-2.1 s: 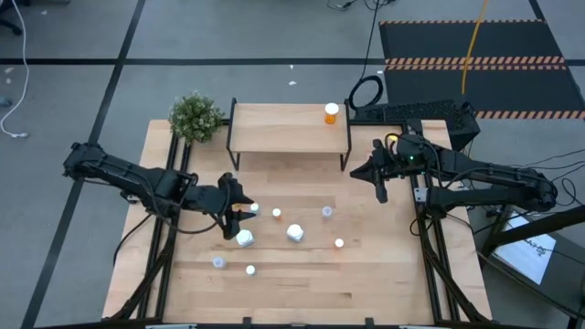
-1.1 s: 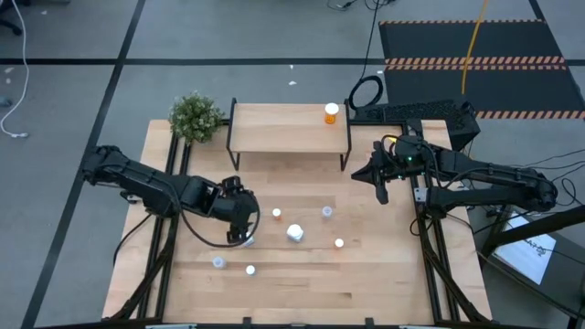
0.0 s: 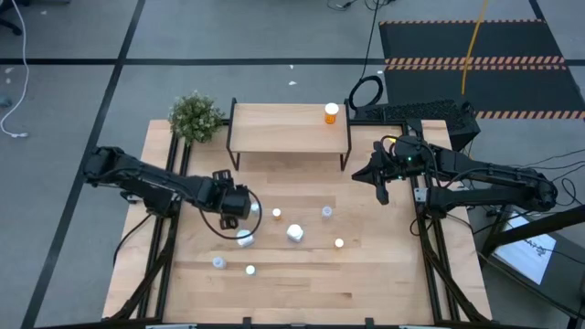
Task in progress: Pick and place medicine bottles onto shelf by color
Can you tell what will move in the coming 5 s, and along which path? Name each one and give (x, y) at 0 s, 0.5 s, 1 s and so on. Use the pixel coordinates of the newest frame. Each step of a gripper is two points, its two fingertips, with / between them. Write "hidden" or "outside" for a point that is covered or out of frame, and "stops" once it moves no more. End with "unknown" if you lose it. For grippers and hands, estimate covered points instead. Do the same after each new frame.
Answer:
orange pill bottle with white cap: hidden hidden hidden hidden hidden hidden (257, 191) (269, 184) (284, 177) (295, 171) (301, 170)
robot's left gripper: (233, 188)/(236, 206) (233, 186)/(234, 203) (230, 188)/(233, 204) (234, 190)/(236, 202) (234, 190)/(236, 202) (241, 187)/(243, 199) (253, 179)/(255, 193) (264, 172)/(265, 186) (281, 165)/(282, 181) (290, 160)/(291, 176) (295, 157)/(298, 173)
robot's right gripper: (352, 178)/(352, 177) (352, 178)/(352, 177) (352, 178)/(352, 177) (352, 178)/(352, 177) (352, 178)/(352, 177) (352, 178)/(352, 176) (341, 172)/(341, 170) (318, 173)/(318, 168) (306, 178)/(307, 166) (304, 181)/(308, 162) (308, 182)/(313, 159)

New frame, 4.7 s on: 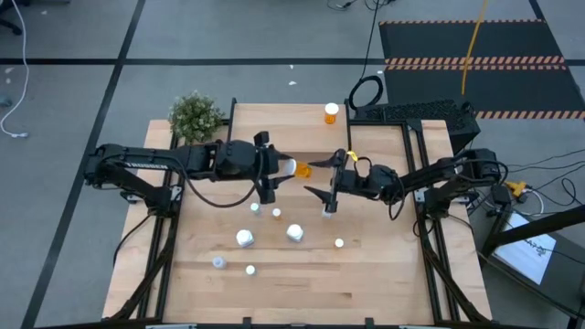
orange pill bottle with white cap: (299, 169) (303, 171) (306, 173) (308, 175) (310, 176) (312, 174) (314, 173) (344, 164) (349, 163) (377, 154) (392, 156)
robot's left gripper: (292, 158)/(294, 174) (297, 159)/(299, 176) (301, 163)/(303, 180) (303, 166)/(304, 183) (302, 166)/(304, 183) (303, 161)/(306, 184) (303, 156)/(305, 186) (307, 151)/(312, 178) (324, 150)/(330, 177) (351, 143)/(354, 171) (367, 135)/(368, 164)
robot's right gripper: (305, 185)/(308, 163) (308, 181)/(314, 158) (311, 187)/(316, 167) (311, 185)/(315, 169) (312, 184)/(315, 170) (311, 184)/(315, 170) (317, 181)/(320, 167) (346, 174)/(350, 160) (353, 171)/(355, 157) (374, 165)/(377, 150) (394, 165)/(398, 149)

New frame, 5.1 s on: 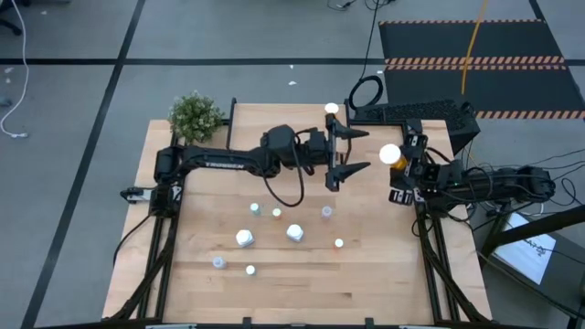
orange pill bottle with white cap: (394, 157) (377, 155) (374, 154) (373, 154) (369, 154) (368, 155) (364, 151) (359, 145) (350, 131) (340, 126) (334, 124)
robot's left gripper: (369, 135)/(370, 164) (372, 140)/(372, 168) (371, 143)/(371, 167) (372, 148)/(372, 171) (373, 147)/(372, 170) (373, 150)/(372, 167) (372, 149)/(372, 166) (364, 142)/(364, 157) (351, 122)/(353, 136) (339, 119)/(341, 131) (332, 120)/(337, 131)
robot's right gripper: (394, 166)/(397, 150) (378, 164)/(382, 148) (375, 164)/(378, 148) (373, 163)/(376, 147) (369, 163)/(373, 148) (369, 164)/(373, 148) (358, 163)/(363, 143) (348, 160)/(354, 141) (352, 160)/(358, 144) (362, 147)/(373, 132) (362, 147)/(373, 132)

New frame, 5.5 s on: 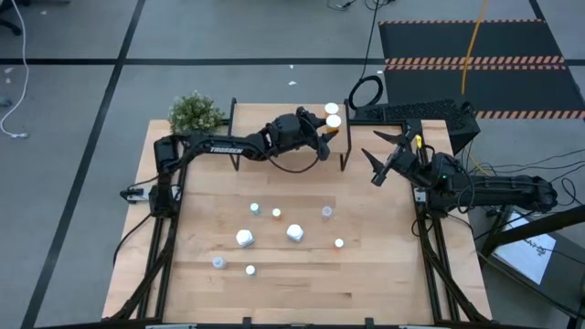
robot's left gripper: (331, 121)/(338, 131) (330, 123)/(337, 132) (329, 125)/(336, 134) (328, 125)/(335, 134) (328, 126)/(335, 135) (329, 127)/(336, 137) (328, 127)/(336, 137) (325, 123)/(334, 136) (314, 128)/(322, 143) (287, 140)/(296, 158) (278, 170)/(285, 190)
robot's right gripper: (362, 147)/(373, 132) (362, 147)/(373, 132) (362, 147)/(374, 131) (363, 147)/(374, 131) (363, 147)/(374, 131) (363, 147)/(374, 131) (363, 147)/(374, 131) (362, 148)/(373, 132) (362, 148)/(373, 132) (360, 150)/(371, 134) (355, 165)/(360, 150)

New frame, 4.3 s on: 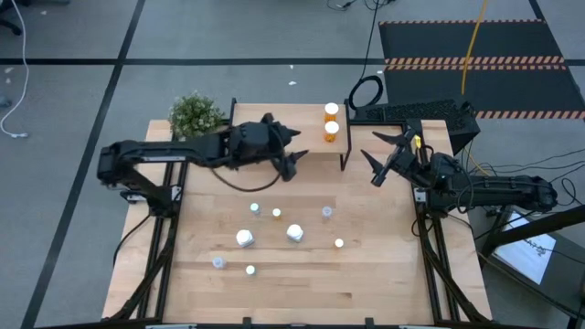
robot's left gripper: (299, 133)/(307, 151) (282, 161)/(289, 180) (271, 175)/(278, 194) (265, 202)/(268, 223) (265, 204)/(267, 225) (265, 201)/(267, 222) stops
robot's right gripper: (361, 149)/(372, 133) (357, 157)/(365, 141) (350, 178)/(354, 162) (340, 200)/(343, 184) (335, 211)/(336, 194) (328, 213)/(331, 197) (323, 218)/(326, 202) stops

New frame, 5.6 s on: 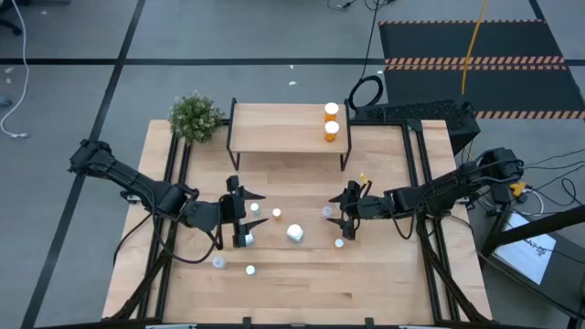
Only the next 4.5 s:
clear bottle with bluish cap: (326, 213) (326, 213) (326, 213) (326, 213) (326, 213) (326, 212) (325, 211) (325, 208) (328, 205) (332, 200)
robot's right gripper: (326, 219)/(328, 202) (326, 220)/(328, 203) (328, 220)/(330, 203) (328, 220)/(330, 203) (324, 221)/(325, 205) (323, 216)/(324, 207) (322, 215)/(323, 207) (323, 211)/(323, 202) (327, 209)/(327, 200) (331, 203)/(331, 194)

